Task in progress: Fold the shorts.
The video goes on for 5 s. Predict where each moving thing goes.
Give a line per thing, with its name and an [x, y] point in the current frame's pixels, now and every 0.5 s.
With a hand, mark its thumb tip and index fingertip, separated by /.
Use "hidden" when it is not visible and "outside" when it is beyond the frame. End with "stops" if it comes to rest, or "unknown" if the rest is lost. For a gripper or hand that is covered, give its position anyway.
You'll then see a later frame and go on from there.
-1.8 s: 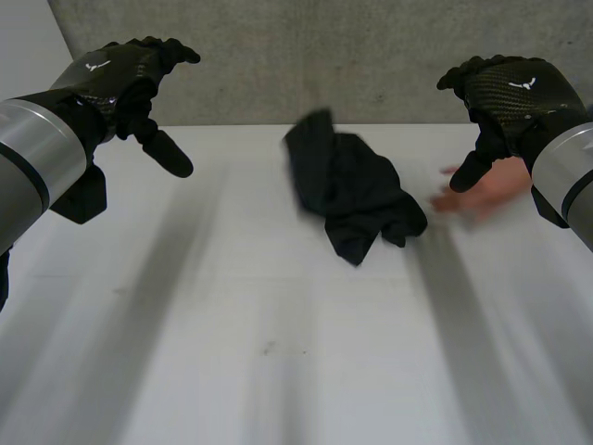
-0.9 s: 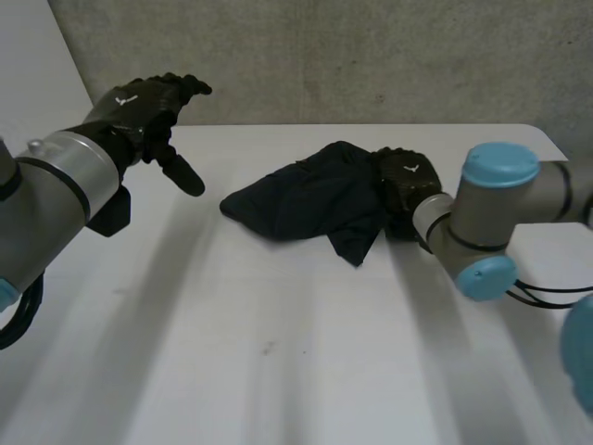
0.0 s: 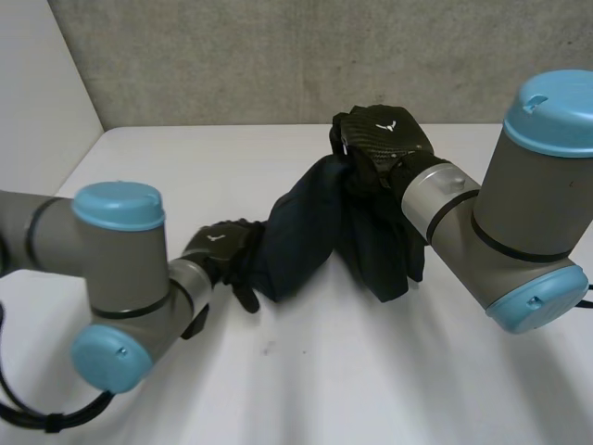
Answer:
black shorts: [334, 227] [334, 232] [313, 242] [266, 265] [239, 279] [247, 274] [267, 262] [286, 249] [304, 266] [310, 276] [308, 266]
left robot hand: [254, 309]/[267, 229] [267, 295]/[275, 237] [225, 237]/[228, 207] [180, 207]/[183, 167] [156, 224]/[163, 169] [169, 225]/[180, 178] [261, 183]/[272, 143] [354, 141]/[364, 108] [298, 228]/[309, 197] [256, 285]/[266, 253] [253, 279]/[261, 245]
right robot hand: [349, 173]/[335, 150] [342, 185]/[329, 158] [345, 210]/[316, 155] [363, 258]/[328, 179] [373, 290]/[343, 205] [390, 278]/[362, 190] [435, 235]/[416, 144] [480, 193]/[469, 97] [445, 276]/[407, 187] [407, 319]/[369, 257] [392, 278]/[378, 251]

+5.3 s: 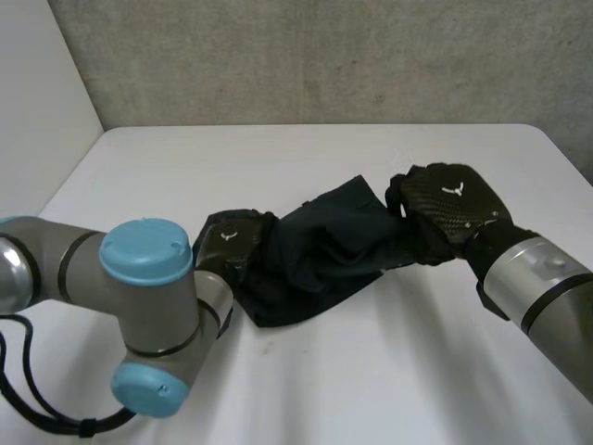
black shorts: [315, 251] [283, 136] [263, 133] [260, 232] [257, 230] [257, 228] [258, 242] [262, 217] [272, 115] [308, 211] [309, 233]
left robot hand: [268, 259]/[274, 223] [216, 113]/[222, 87] [188, 98]/[196, 76] [199, 252]/[192, 209] [221, 314]/[198, 248] [220, 268]/[212, 226] [221, 259]/[224, 230] [222, 213]/[230, 189] [197, 59]/[204, 35] [238, 228]/[244, 203] [218, 270]/[228, 238]
right robot hand: [406, 231]/[391, 204] [415, 104]/[403, 80] [398, 121]/[386, 97] [355, 249]/[341, 220] [334, 229]/[319, 197] [331, 227]/[315, 194] [347, 248]/[333, 221] [358, 212]/[344, 188] [346, 67]/[335, 39] [364, 251]/[352, 226] [385, 285]/[373, 256]

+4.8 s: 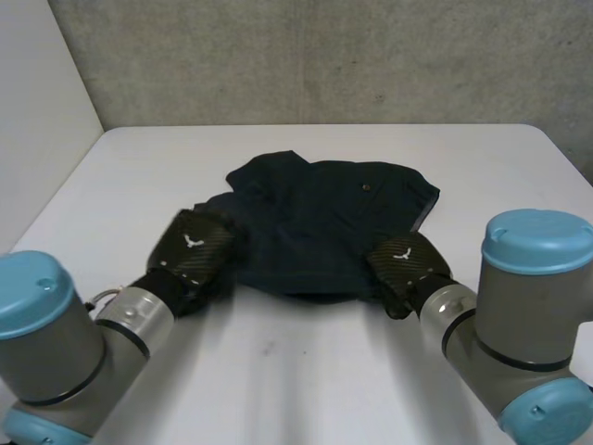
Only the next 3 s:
black shorts: [310, 232] [306, 235] [308, 233] [261, 115] [293, 282] [296, 288] [293, 253]
left robot hand: [233, 260]/[241, 234] [197, 285]/[208, 244] [208, 281]/[209, 255] [28, 28]/[32, 5] [193, 153]/[204, 129] [218, 190]/[234, 141] [208, 204]/[229, 124]
right robot hand: [383, 286]/[370, 260] [389, 282]/[379, 251] [389, 278]/[379, 248] [487, 39]/[473, 9] [422, 152]/[407, 126] [416, 197]/[391, 151] [424, 225]/[388, 153]

